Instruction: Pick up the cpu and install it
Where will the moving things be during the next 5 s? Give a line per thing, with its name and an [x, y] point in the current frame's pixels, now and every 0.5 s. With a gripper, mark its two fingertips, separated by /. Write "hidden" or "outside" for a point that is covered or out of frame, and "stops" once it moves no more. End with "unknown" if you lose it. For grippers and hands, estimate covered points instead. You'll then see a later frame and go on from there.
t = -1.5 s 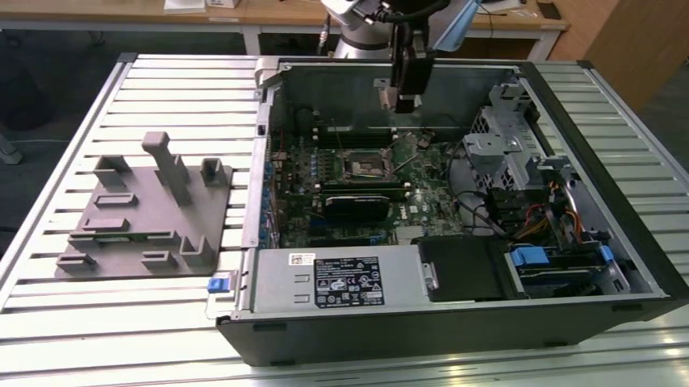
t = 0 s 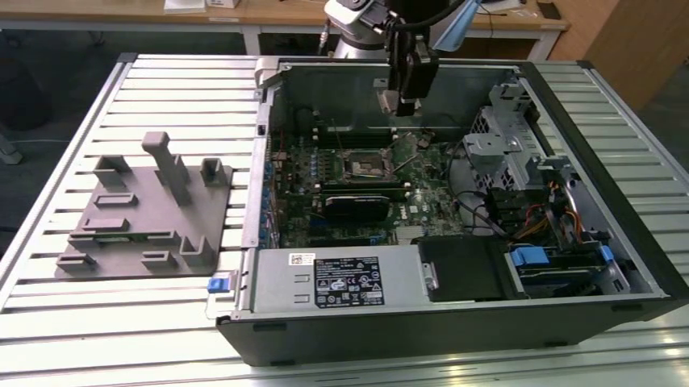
silver square CPU: [401, 101] [400, 102] [400, 103] [399, 103] [399, 104] [398, 105] [397, 106] [396, 108] [395, 110] stops
gripper: [403, 119]/[396, 98] [403, 120]/[395, 99] [403, 121]/[394, 100] [403, 122]/[394, 101] [403, 122]/[394, 101] [403, 123]/[394, 102] [403, 124]/[394, 103] [402, 126]/[393, 105] [402, 127]/[393, 106] [399, 130]/[391, 109] [397, 131]/[388, 111]

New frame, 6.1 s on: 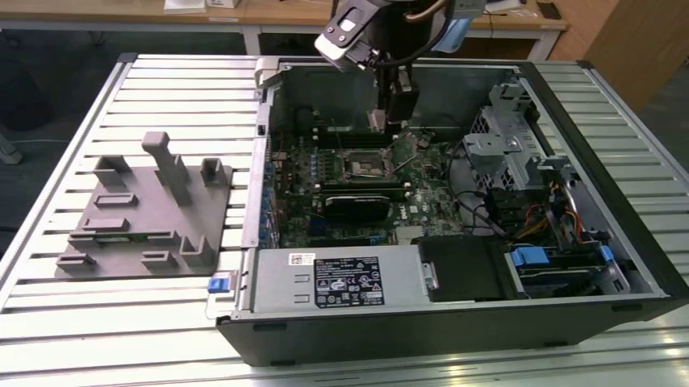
silver square CPU: [388, 119] [386, 120] [386, 121] [385, 121] [384, 123] [383, 125] [382, 128] [381, 131] [380, 133] [379, 137] [378, 139]
gripper: [391, 137]/[385, 117] [390, 138]/[384, 118] [390, 139]/[384, 118] [390, 140]/[384, 119] [389, 141]/[384, 120] [387, 141]/[382, 121] [386, 143]/[381, 123] [385, 147]/[380, 127] [384, 151]/[380, 130] [383, 155]/[379, 134] [382, 157]/[377, 137]

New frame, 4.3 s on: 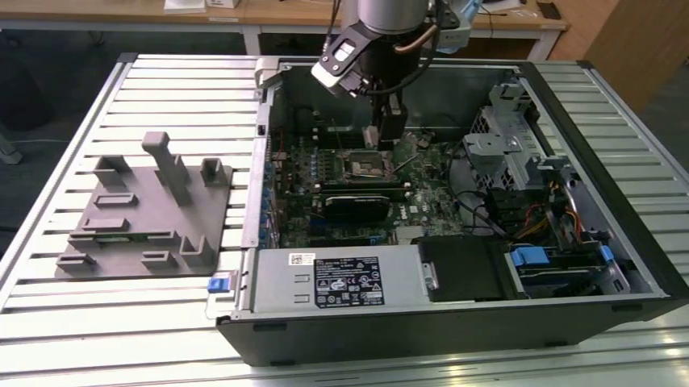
silver square CPU: [379, 135] [378, 138] [378, 141] [377, 144] [377, 146] [377, 148] stops
gripper: [384, 153]/[379, 133] [383, 157]/[378, 136] [382, 158]/[377, 138] [381, 160]/[377, 141] [381, 163]/[376, 143] [380, 165]/[376, 145] stops

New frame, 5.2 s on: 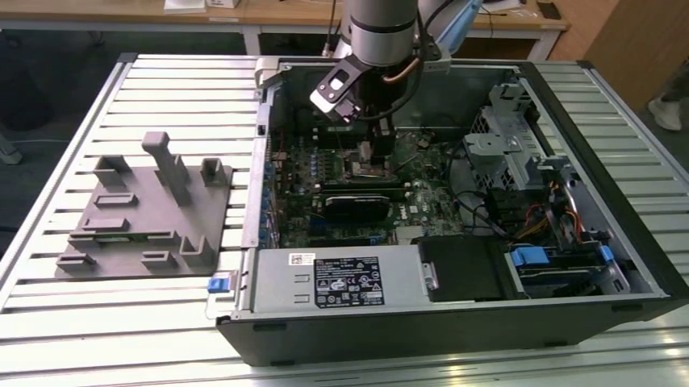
silver square CPU: [374, 151] [373, 151] [372, 153] [371, 154] [370, 156] [369, 157] [369, 158] stops
gripper: [376, 167]/[372, 147] [376, 167]/[372, 148] [375, 168]/[371, 149] [373, 170]/[369, 151] [372, 171]/[368, 152] [371, 173]/[368, 154] [370, 173]/[367, 155] [370, 175]/[367, 156] stops

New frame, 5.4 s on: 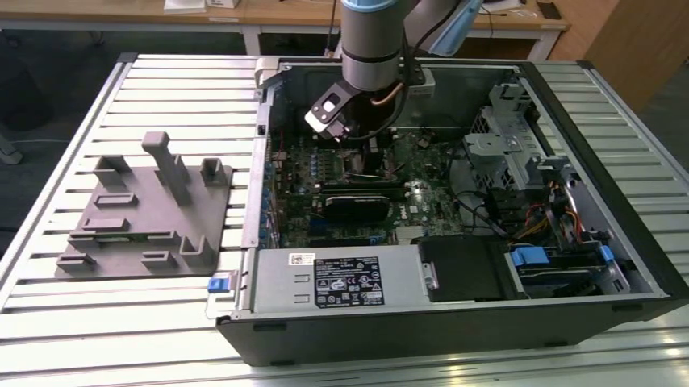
gripper: [368, 179]/[365, 160] [367, 179]/[364, 161] [367, 180]/[364, 161] [368, 181]/[364, 160] [368, 181]/[364, 159] [368, 178]/[365, 157] [368, 174]/[365, 158] [367, 168]/[366, 161] [367, 163]/[367, 162] stops

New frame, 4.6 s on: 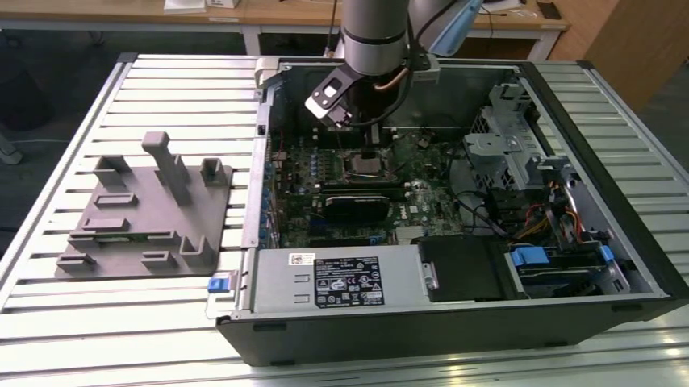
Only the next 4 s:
gripper: [368, 161]/[367, 161] [368, 160]/[368, 159] [368, 157]/[368, 157] [369, 151]/[369, 151] [370, 145]/[369, 144] [370, 144]/[370, 143] [371, 147]/[371, 147] [379, 148]/[379, 147] [389, 147]/[389, 147]

